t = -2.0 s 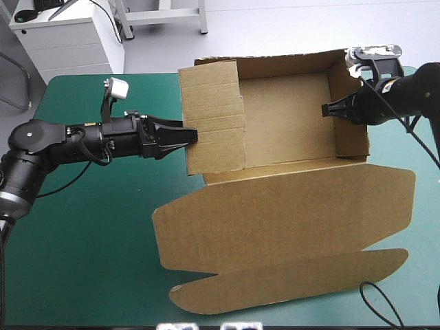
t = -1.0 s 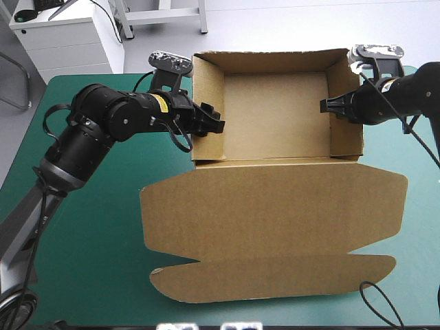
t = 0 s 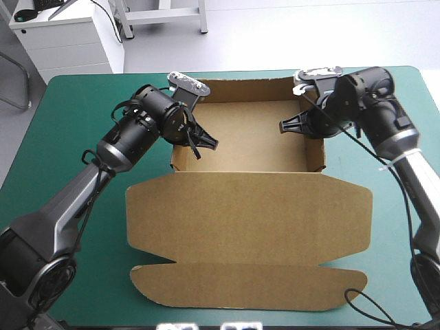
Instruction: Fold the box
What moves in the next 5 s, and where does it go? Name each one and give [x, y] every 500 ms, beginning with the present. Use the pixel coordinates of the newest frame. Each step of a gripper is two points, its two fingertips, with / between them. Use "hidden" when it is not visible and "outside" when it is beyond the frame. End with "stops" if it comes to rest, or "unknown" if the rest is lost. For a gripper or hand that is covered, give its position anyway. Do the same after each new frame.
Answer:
brown cardboard box: [248, 199] [236, 215] [230, 222] [231, 223] [233, 220] [233, 220] [233, 220] [233, 220] [233, 220] [241, 216] [264, 204]
left gripper: [192, 135]/[186, 133] [187, 147]/[181, 145] [186, 157]/[178, 152] [187, 158]/[172, 149] [178, 145]/[159, 133] [131, 152]/[122, 124] [84, 226]/[79, 181] [99, 288]/[90, 253] [103, 299]/[93, 268] [105, 304]/[94, 276] [106, 303]/[95, 274]
right gripper: [303, 129]/[310, 127] [290, 148]/[297, 146] [283, 158]/[292, 155] [278, 156]/[293, 151] [279, 146]/[296, 139] [288, 142]/[305, 133] [288, 142]/[305, 133] [288, 142]/[305, 133] [279, 154]/[300, 146] [281, 156]/[302, 150] [301, 141]/[316, 136]

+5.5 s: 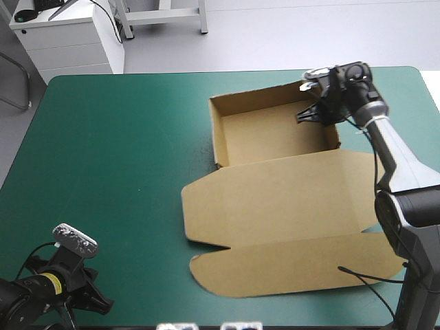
brown cardboard box: [287, 192] [320, 186] [353, 179] [366, 176] stops
left gripper: [107, 303]/[96, 273] [106, 299]/[95, 268] [105, 295]/[94, 263] [106, 290]/[94, 259] [107, 285]/[94, 256] [108, 282]/[96, 254] [111, 281]/[98, 252] [113, 291]/[103, 257] [109, 300]/[100, 260] stops
right gripper: [323, 124]/[330, 122] [370, 120]/[376, 118] [417, 115]/[421, 114] [423, 120]/[430, 117] [399, 133]/[413, 123] [381, 177]/[398, 158] [371, 269]/[387, 236] [363, 298]/[380, 260] [356, 303]/[374, 267] [353, 304]/[371, 270] [353, 304]/[371, 270]

